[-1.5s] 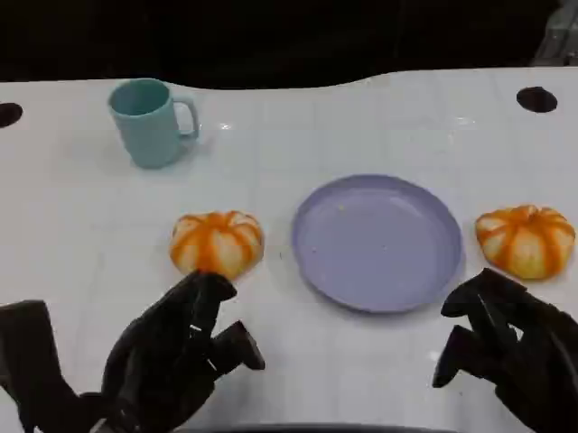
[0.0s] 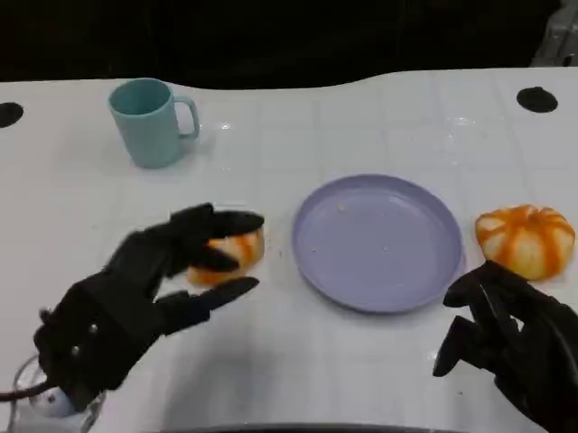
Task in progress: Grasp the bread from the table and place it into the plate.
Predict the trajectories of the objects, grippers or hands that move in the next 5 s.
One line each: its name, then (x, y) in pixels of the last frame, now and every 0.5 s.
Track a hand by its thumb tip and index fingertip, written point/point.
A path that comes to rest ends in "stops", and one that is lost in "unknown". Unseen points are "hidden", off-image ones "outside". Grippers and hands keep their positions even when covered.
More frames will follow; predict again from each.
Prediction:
orange-striped bread bun: (217, 245) (217, 245) (217, 245) (217, 245) (217, 245) (217, 245) (224, 227) (268, 170) (333, 192) (387, 213) (395, 230)
left robot hand: (256, 281)/(237, 265) (225, 268)/(250, 165) (219, 279)/(256, 184) (221, 267)/(247, 203) (220, 266)/(241, 212) (219, 268)/(237, 219) (226, 253)/(237, 205) (265, 198)/(275, 150) (326, 216)/(342, 169) (377, 232)/(397, 187) (382, 240)/(407, 200)
right robot hand: (436, 373)/(445, 302) (437, 373)/(446, 301) (438, 373)/(447, 301) (438, 376)/(448, 304) (439, 377)/(449, 306) (440, 379)/(450, 308) (441, 380)/(450, 308) (441, 380)/(450, 308) (436, 381)/(445, 309) (432, 383)/(441, 311) (431, 384)/(440, 312)

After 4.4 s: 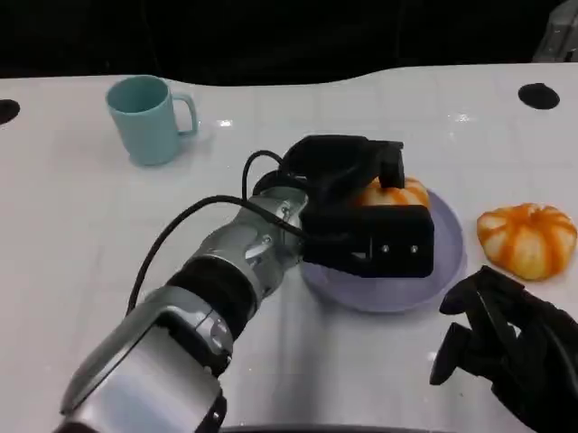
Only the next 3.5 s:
orange-striped bread bun: (386, 209) (393, 227) (396, 254) (396, 267) stops
left robot hand: (376, 230)/(395, 185) (381, 238)/(405, 197) (386, 240)/(406, 182) (376, 206)/(378, 167) (342, 205)/(311, 171) (312, 249)/(270, 195) (277, 358)/(245, 289) (269, 369)/(238, 300)

